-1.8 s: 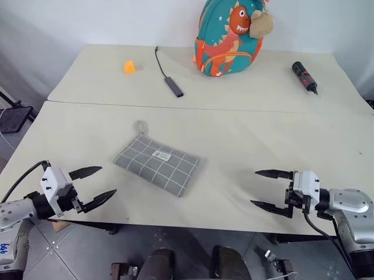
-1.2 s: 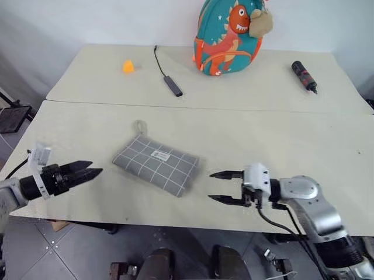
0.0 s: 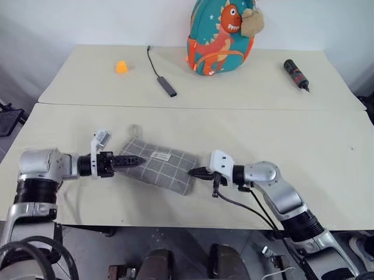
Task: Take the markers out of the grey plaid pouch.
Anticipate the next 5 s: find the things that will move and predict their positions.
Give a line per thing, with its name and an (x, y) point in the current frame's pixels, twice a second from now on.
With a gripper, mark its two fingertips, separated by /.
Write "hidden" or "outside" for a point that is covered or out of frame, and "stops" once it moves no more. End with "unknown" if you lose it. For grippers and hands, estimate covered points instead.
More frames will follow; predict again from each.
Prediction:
grey plaid pouch: (157, 166) (165, 171) (164, 170) (167, 170) (167, 171) (168, 171) (170, 171) (171, 171) (171, 171) (171, 161) (190, 155)
left gripper: (143, 161)/(146, 160) (157, 180)/(160, 180) (151, 178)/(155, 177) (126, 173)/(132, 164) (131, 171)/(136, 165) (136, 170)/(140, 167) (141, 168)/(144, 167) (147, 166)/(150, 164) (149, 167)/(152, 165) (149, 159)/(151, 158) (166, 153)/(169, 154)
right gripper: (188, 171)/(188, 173) (195, 158)/(195, 160) (182, 169)/(182, 171) (185, 167)/(185, 169) (186, 169)/(186, 170) (188, 170)/(188, 171) (190, 171)/(190, 172) (191, 171)/(191, 173) (192, 171)/(192, 173) (210, 167)/(210, 172) (227, 152)/(227, 159)

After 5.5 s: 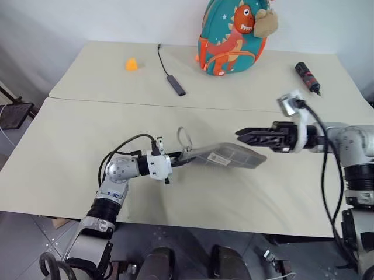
grey plaid pouch: (223, 156) (220, 157) (213, 153) (211, 153) (211, 153) (210, 153) (213, 159) (227, 165) (221, 167) (218, 165) (216, 164)
left gripper: (194, 153)/(196, 157) (197, 160)/(198, 164) (197, 163)/(198, 167) (196, 163)/(198, 167) (193, 161)/(195, 164) (190, 159)/(192, 162) (190, 165)/(192, 167) (199, 169)/(200, 173) (200, 174)/(200, 177) stops
right gripper: (234, 133)/(237, 139) (211, 145)/(213, 152) (203, 149)/(203, 157) (195, 153)/(195, 161) (209, 137)/(210, 142) (224, 121)/(225, 124) (238, 111)/(239, 112) (217, 146)/(220, 152) (203, 159)/(206, 164) (198, 161)/(201, 165) (191, 162)/(193, 164)

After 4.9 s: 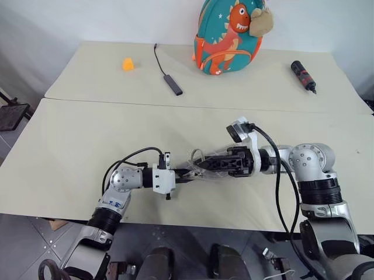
grey plaid pouch: (216, 164) (216, 163) (217, 159) (212, 156) (211, 160) (222, 163) (233, 164) (237, 166) (235, 167) stops
left gripper: (200, 173)/(201, 176) (199, 171)/(201, 174) (197, 165)/(199, 167) (187, 161)/(189, 162) (187, 165)/(189, 166) (195, 166)/(198, 168) (204, 167)/(206, 169) (209, 166)/(211, 169) stops
right gripper: (193, 162)/(197, 165) (193, 151)/(193, 152) (213, 123)/(214, 124) (250, 104)/(251, 105) (259, 114)/(259, 115) (286, 134)/(284, 139) (289, 145)/(286, 151) (249, 146)/(249, 148) (228, 162)/(231, 166) (219, 165)/(224, 171) (216, 168)/(221, 175)

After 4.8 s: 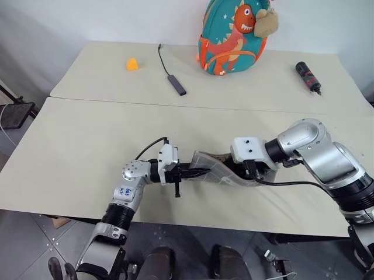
red and black marker: hidden hidden hidden hidden hidden (237, 159) (277, 125) (311, 156) (319, 165) (331, 166) (331, 166)
right gripper: (217, 169)/(222, 176) (215, 167)/(220, 175) (211, 169)/(216, 175) (211, 169)/(213, 173) (214, 166)/(217, 170) (231, 149)/(233, 158) (276, 113)/(277, 120) (305, 144)/(304, 148) (325, 134)/(309, 144) (260, 129)/(261, 151) (240, 162)/(241, 165)

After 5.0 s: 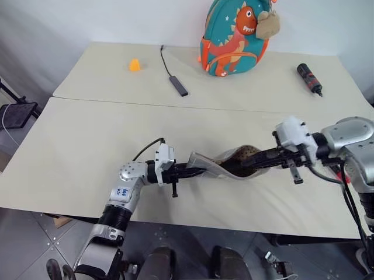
grey plaid pouch: (230, 163) (228, 164) (225, 164) (224, 163) (223, 163) (226, 160) (228, 162) (216, 161) (159, 132) (83, 141) (79, 153)
red and black marker: (331, 166) hidden hidden (325, 161) (324, 160) hidden (324, 160) (326, 162) (325, 159) (328, 162) (323, 160)
green highlighter: hidden hidden hidden hidden hidden (233, 159) (255, 134) (309, 157) (313, 163) hidden hidden
left gripper: (205, 167)/(207, 169) (206, 167)/(208, 170) (205, 167)/(208, 169) (205, 166)/(207, 169) (205, 166)/(207, 169) (205, 166)/(207, 169) (203, 170)/(205, 172) (192, 170)/(194, 171) (139, 142)/(142, 142) (70, 154)/(72, 152) (58, 173)/(64, 175)
right gripper: (240, 162)/(241, 165) (216, 164)/(219, 170) (207, 164)/(211, 172) (203, 164)/(206, 171) (205, 164)/(207, 170) (222, 154)/(224, 165) (252, 115)/(247, 130) (302, 143)/(295, 150) (293, 129)/(282, 150) (260, 145)/(257, 175) (266, 149)/(262, 178)

